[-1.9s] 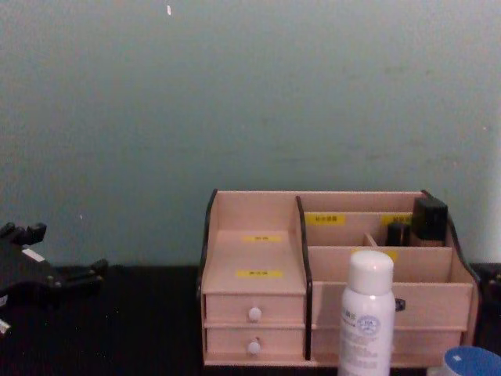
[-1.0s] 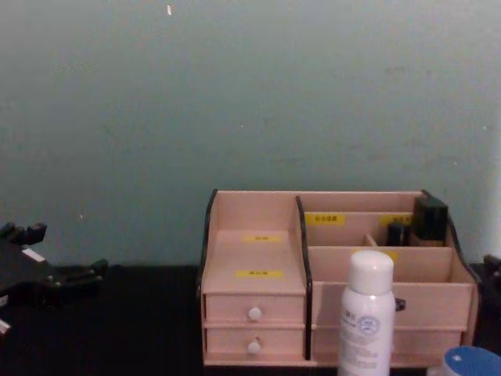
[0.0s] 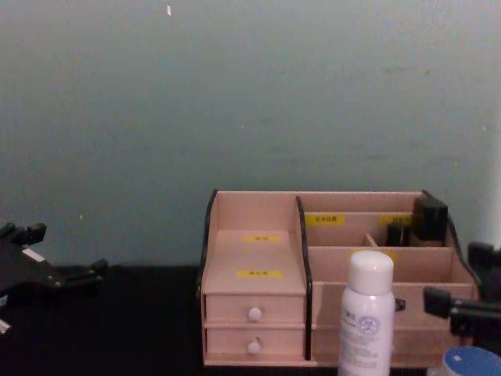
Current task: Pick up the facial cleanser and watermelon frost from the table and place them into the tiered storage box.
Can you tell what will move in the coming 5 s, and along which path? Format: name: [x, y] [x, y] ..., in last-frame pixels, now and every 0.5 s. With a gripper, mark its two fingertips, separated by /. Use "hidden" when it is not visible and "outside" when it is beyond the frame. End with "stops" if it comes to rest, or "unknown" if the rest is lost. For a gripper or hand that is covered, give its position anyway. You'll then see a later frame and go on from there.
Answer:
white spray bottle: [367, 326] [367, 326] [367, 326] [367, 326] [367, 326] [367, 326] [369, 324] [371, 255] [373, 186] [370, 164] [361, 167]
robot's right gripper: [430, 297]/[473, 251] [390, 330]/[426, 285] [362, 335]/[396, 293] [348, 332]/[383, 294] [347, 333]/[382, 297] [349, 328]/[377, 299] [353, 324]/[374, 302] [354, 297]/[374, 276] [359, 174]/[383, 163] [359, 148]/[384, 138] [347, 158]/[372, 148]

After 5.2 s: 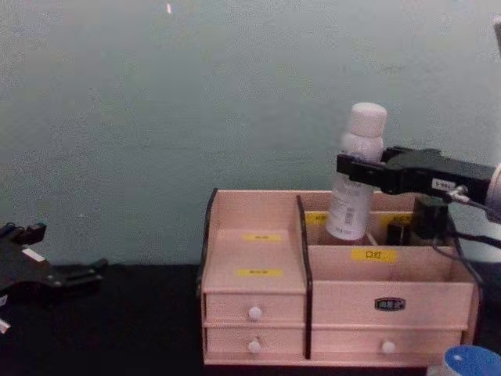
white spray bottle: [357, 172] [348, 190] [346, 211] [347, 220] [346, 221] stops
robot's right gripper: [344, 162]/[368, 153] [335, 182]/[359, 172] [332, 204]/[355, 194] [332, 213]/[356, 203] [331, 214]/[357, 203] [326, 214]/[365, 197] [352, 179]/[395, 161] [428, 219]/[470, 197] [471, 317]/outside [466, 366]/outside outside/[493, 349]

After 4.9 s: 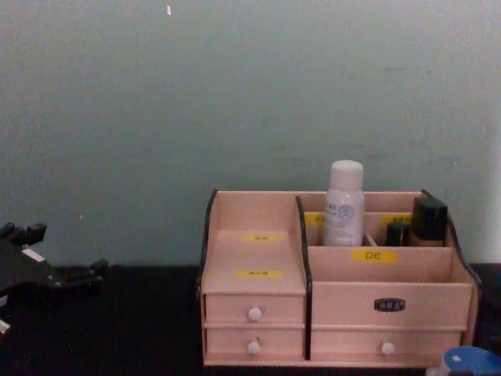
frosted jar with blue lid: [468, 374] [466, 374] [466, 374] [466, 374] [462, 374] [427, 340] [393, 304] [356, 268] [312, 233] [278, 220] [269, 229]
robot's right gripper: outside/[496, 346] outside/[493, 354] outside/[494, 356] outside/[493, 356] outside/[488, 360] outside/[486, 359] [421, 326]/[444, 301] [355, 253]/[378, 233] [306, 219]/[330, 201] [268, 209]/[293, 192] [254, 220]/[279, 203]

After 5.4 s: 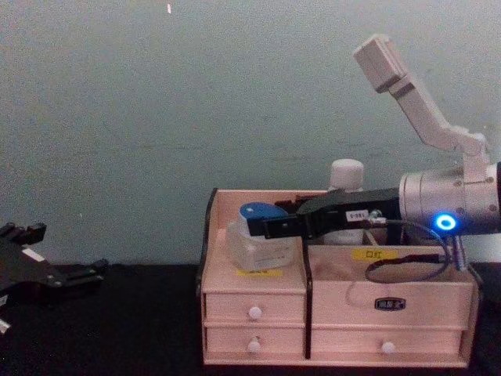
robot's right gripper: [253, 226]/[278, 210] [253, 227]/[278, 212] [252, 228]/[279, 211] [249, 231]/[284, 208] [269, 186]/[307, 163] [381, 201]/[423, 174] outside outside stops

